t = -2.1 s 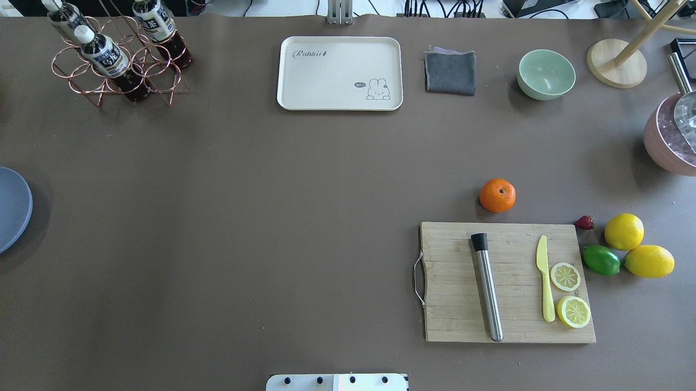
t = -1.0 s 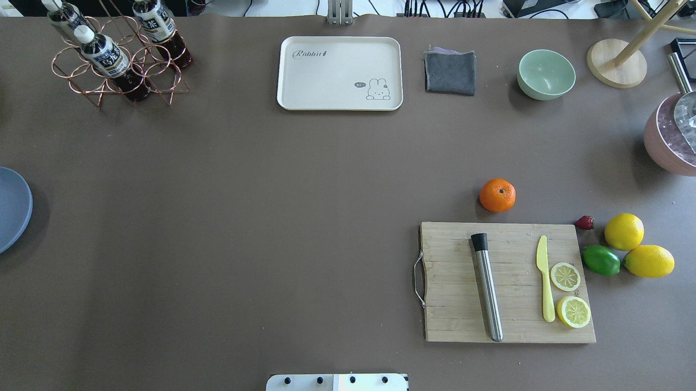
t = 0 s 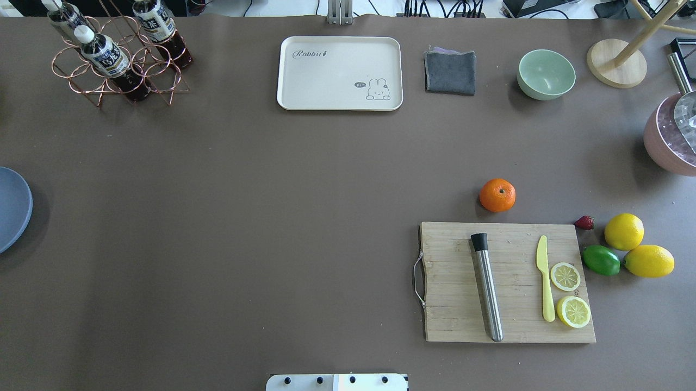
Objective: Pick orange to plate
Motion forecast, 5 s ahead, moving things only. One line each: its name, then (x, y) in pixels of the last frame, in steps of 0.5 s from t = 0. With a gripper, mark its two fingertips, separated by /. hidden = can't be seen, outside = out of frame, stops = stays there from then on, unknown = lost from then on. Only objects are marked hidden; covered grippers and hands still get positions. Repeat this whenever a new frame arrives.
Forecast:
robot's right gripper: outside outside outside outside (688, 180)/outside (589, 185)/(627, 183) (513, 195)/(552, 194) (493, 197)/(530, 195) stops

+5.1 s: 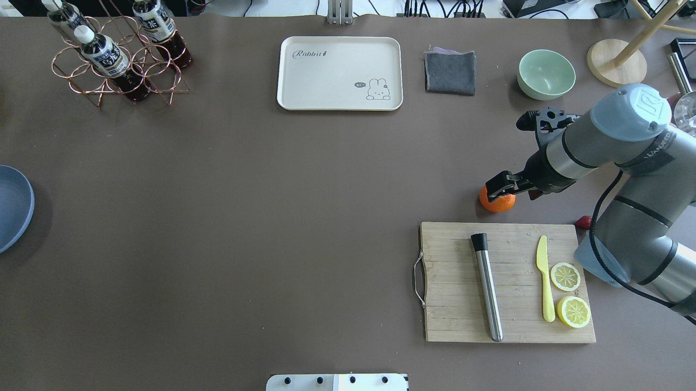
orange: (497, 195) (497, 195) (497, 195) (497, 195) (497, 195) (497, 195) (497, 194) (451, 190) (380, 211) (336, 235) (335, 234)
blue plate: (0, 212) (13, 200) (105, 200) (207, 202) (276, 209) (305, 221) (333, 234) stops
robot's left gripper: outside outside (43, 175)/(44, 175) (164, 194)/(165, 194) (245, 217)/(246, 216) (277, 233)/(278, 232) (283, 238)/(287, 237) (252, 223)/(286, 215) (184, 188)/(219, 183) (168, 181)/(203, 176) (169, 181)/(204, 176)
robot's right gripper: (490, 198)/(528, 196) (489, 198)/(527, 195) (488, 201)/(526, 198) (484, 201)/(521, 198) (482, 198)/(519, 194) (479, 197)/(515, 194) (480, 196)/(510, 193) (436, 181)/(468, 180) (344, 220)/(378, 221) (318, 236)/(353, 236) (316, 228)/(358, 229)

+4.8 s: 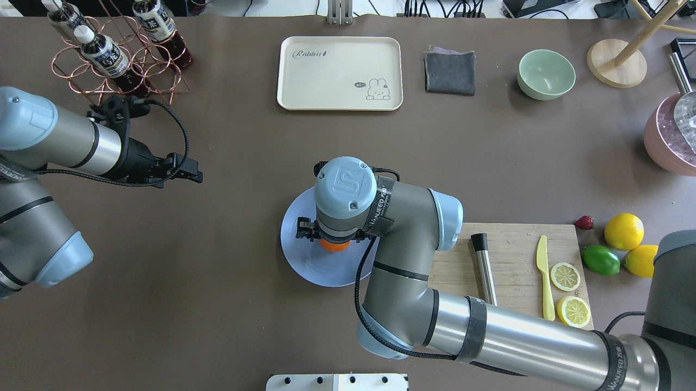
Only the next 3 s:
robot's left gripper: (169, 182)/(204, 177) (138, 170)/(173, 166) (8, 145)/(45, 146) outside outside outside outside
robot's right gripper: (315, 235)/(356, 236) (371, 184)/(413, 187) (567, 139)/(607, 133) outside outside outside outside

